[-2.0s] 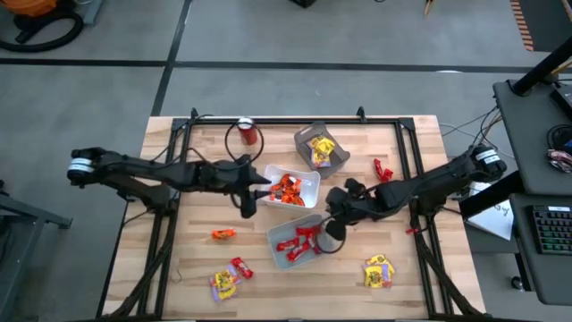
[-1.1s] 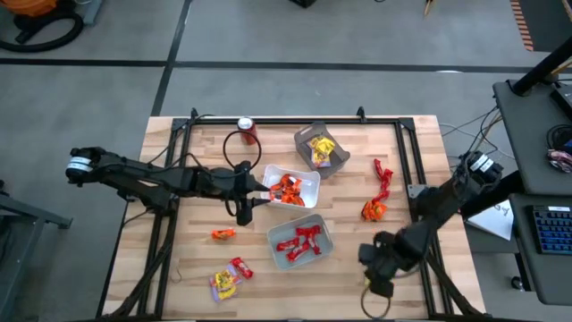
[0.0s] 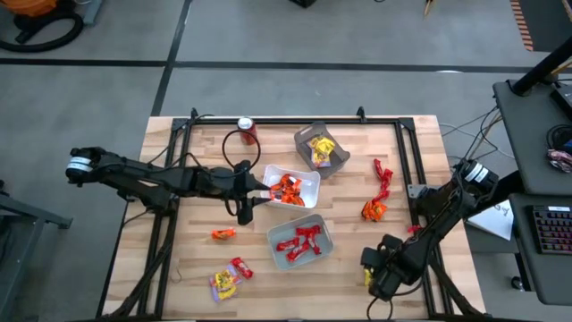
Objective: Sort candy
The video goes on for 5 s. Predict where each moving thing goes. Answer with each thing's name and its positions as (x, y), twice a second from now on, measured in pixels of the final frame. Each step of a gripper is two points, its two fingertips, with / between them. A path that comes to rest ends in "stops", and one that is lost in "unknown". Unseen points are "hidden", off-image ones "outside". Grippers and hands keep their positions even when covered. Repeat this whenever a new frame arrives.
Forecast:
yellow and purple candy packet: (377, 276) (376, 276) (376, 276) (359, 248) (337, 166) (322, 145) (318, 145) (319, 151) stops
robot's left gripper: (270, 190)/(271, 199) (270, 188)/(271, 197) (270, 188)/(271, 197) (270, 188)/(271, 196) (271, 187)/(272, 196) (269, 188)/(270, 197) (269, 188)/(270, 197) (255, 195)/(257, 202) (233, 217)/(235, 224) (225, 232)/(226, 242) (222, 228)/(224, 243)
robot's right gripper: (377, 274)/(379, 267) (376, 281)/(377, 269) (377, 274)/(377, 274) (356, 250)/(356, 250) (340, 162)/(340, 162) (326, 146)/(326, 146) (323, 149)/(327, 147) (318, 153)/(323, 148) (313, 193)/(315, 187) (315, 208)/(316, 200) (315, 208)/(317, 200)

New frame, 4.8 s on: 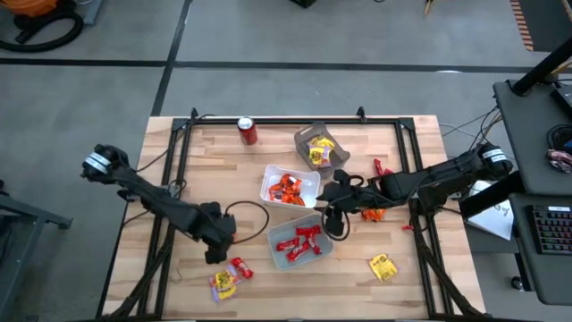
robot's left gripper: (223, 228)/(225, 244) (222, 231)/(223, 241) (225, 235)/(225, 238) (241, 219)/(241, 222) (258, 192)/(258, 194) (281, 175)/(280, 178) (280, 179)/(280, 181) (278, 180)/(277, 182) (276, 177)/(273, 185) (272, 176)/(271, 184) (265, 189)/(264, 199)
robot's right gripper: (315, 208)/(317, 200) (315, 208)/(317, 200) (316, 209)/(318, 202) (327, 225)/(329, 219) (335, 245)/(336, 239) (336, 246)/(336, 239) (336, 246)/(336, 239) (336, 246)/(336, 240) (336, 246)/(337, 239) (344, 234)/(346, 229) (369, 219)/(373, 214)

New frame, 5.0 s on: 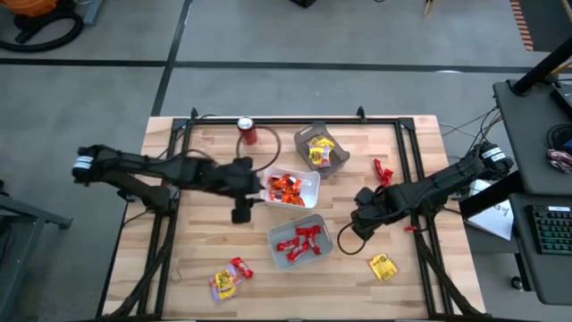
yellow candy packet: (382, 267) (382, 267) (382, 267) (382, 267) (382, 267) (382, 267) (383, 267) (384, 266) (364, 245) (355, 233) (347, 197)
robot's right gripper: (369, 219)/(373, 214) (378, 225)/(382, 220) (388, 236)/(393, 231) (383, 256)/(388, 252) (391, 262)/(395, 258) (382, 260)/(387, 257) (384, 263)/(389, 259) (386, 259)/(387, 258) (366, 238)/(366, 238) (362, 231)/(362, 231) (353, 199)/(353, 199)

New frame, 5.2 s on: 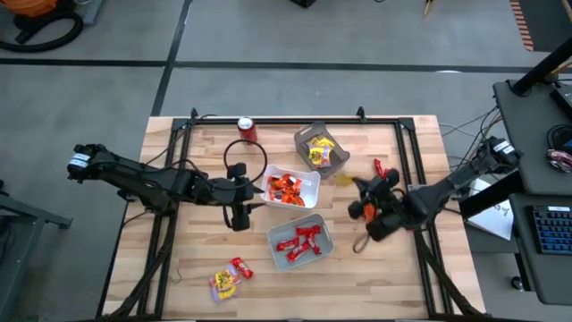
yellow candy packet: (344, 180) (332, 152) (326, 143) stops
red wrapped candy: (242, 267) (242, 267) (242, 267) (242, 267) (242, 267) (242, 267) (242, 267) (243, 267) (248, 260) (270, 236) (294, 221)
robot's left gripper: (264, 193)/(265, 203) (263, 187)/(265, 197) (263, 187)/(265, 197) (263, 187)/(265, 197) (262, 189)/(264, 199) (248, 230)/(247, 239) (247, 250)/(244, 263) (245, 259)/(241, 272) (242, 264)/(242, 264) (272, 231)/(272, 233) (299, 219)/(299, 220)
robot's right gripper: (354, 179)/(354, 179) (342, 141)/(342, 141) (336, 142)/(337, 141) (330, 147)/(336, 143) (324, 163)/(330, 157) (321, 187)/(326, 180) (321, 190)/(325, 183) (321, 193)/(325, 187) (322, 196)/(325, 190) (321, 200)/(324, 194) (326, 221)/(328, 214)

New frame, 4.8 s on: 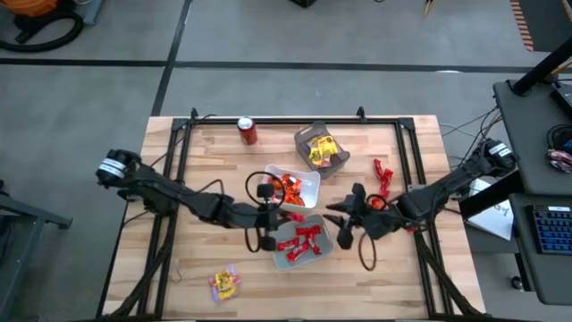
red wrapped candy: (293, 216) (294, 228) (295, 237) stops
orange wrapped candy: hidden hidden (377, 211) (377, 211) (377, 211) hidden hidden hidden hidden hidden (342, 191)
robot's left gripper: (294, 215)/(294, 217) (307, 227)/(308, 229) (301, 233)/(301, 237) (296, 229)/(295, 237) (278, 217)/(277, 225) (260, 198)/(260, 206) (262, 201)/(262, 209) stops
robot's right gripper: (323, 214)/(326, 208) (327, 217)/(330, 211) (328, 218)/(331, 211) (329, 218)/(332, 211) (329, 201)/(332, 197) (360, 215)/(363, 213) (376, 215)/(383, 210) (373, 218)/(381, 213) (374, 215)/(375, 215) (363, 206)/(363, 206) (344, 198)/(344, 197)

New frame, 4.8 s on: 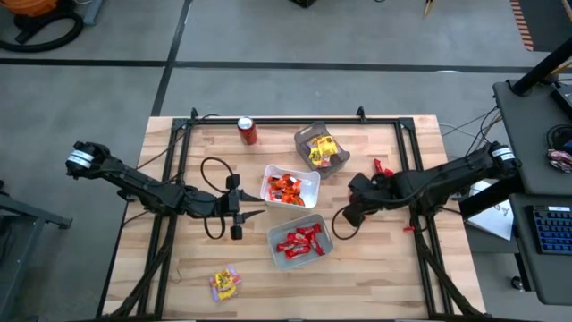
orange wrapped candy: (353, 197) (324, 182) (301, 172) (301, 181) (301, 189) stops
robot's left gripper: (264, 201)/(265, 210) (264, 201)/(265, 209) (262, 199)/(263, 207) (260, 200)/(260, 209) (250, 229)/(249, 235) (230, 257)/(231, 261) (222, 266)/(223, 271) (219, 265)/(220, 278) (217, 264)/(218, 270) (221, 259)/(221, 259) (239, 221)/(239, 221)
robot's right gripper: (354, 200)/(354, 200) (322, 186)/(322, 186) (299, 176)/(300, 176) (297, 180)/(301, 173) (298, 185)/(303, 176) (298, 186)/(303, 176) (298, 185)/(303, 176) (298, 185)/(303, 176) (298, 185)/(303, 176) (298, 186)/(303, 176) (287, 201)/(290, 191)

